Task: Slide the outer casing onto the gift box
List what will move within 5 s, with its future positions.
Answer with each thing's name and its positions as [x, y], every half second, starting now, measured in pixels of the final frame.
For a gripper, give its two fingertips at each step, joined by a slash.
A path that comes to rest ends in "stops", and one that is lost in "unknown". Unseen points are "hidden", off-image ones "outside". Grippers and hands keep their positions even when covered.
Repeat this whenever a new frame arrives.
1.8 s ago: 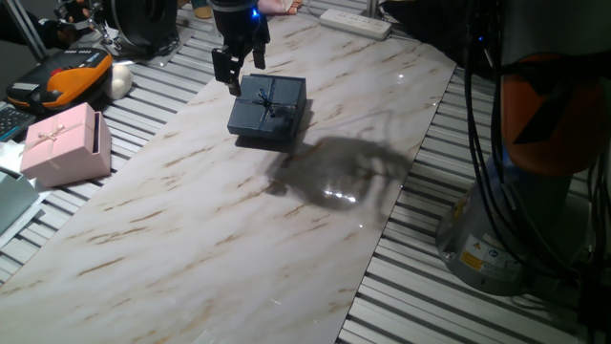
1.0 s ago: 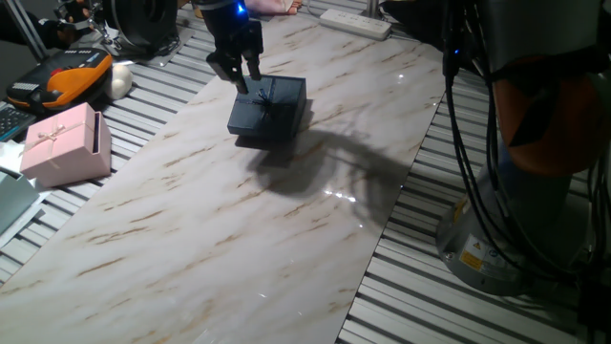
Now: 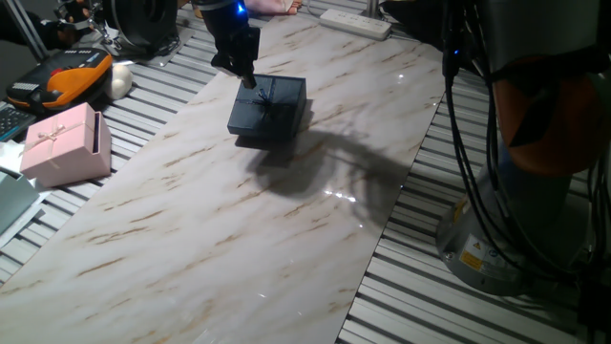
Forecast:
black two-finger gripper: [249, 88]/[252, 85] [249, 88]/[252, 85] [249, 88]/[252, 85] [249, 88]/[252, 86] [249, 89]/[252, 86] [249, 89]/[252, 86] [250, 93]/[253, 90] [253, 105]/[256, 102] [257, 118]/[260, 115] [258, 127]/[261, 124] [260, 134]/[263, 131]

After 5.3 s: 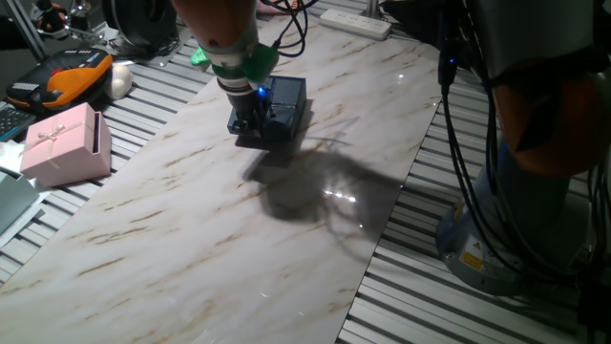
dark blue gift box lid: [267, 108] [267, 108] [268, 107] [269, 105] [269, 103] [269, 102] [269, 100] stops
black two-finger gripper: [261, 137]/[264, 134] [263, 138]/[266, 135] [264, 136]/[267, 133] [264, 132]/[267, 129] [264, 130]/[267, 127] [264, 129]/[267, 126] [266, 126]/[268, 123] [266, 123]/[269, 120] [265, 121]/[268, 118] [268, 123]/[271, 120] [269, 118]/[272, 115]

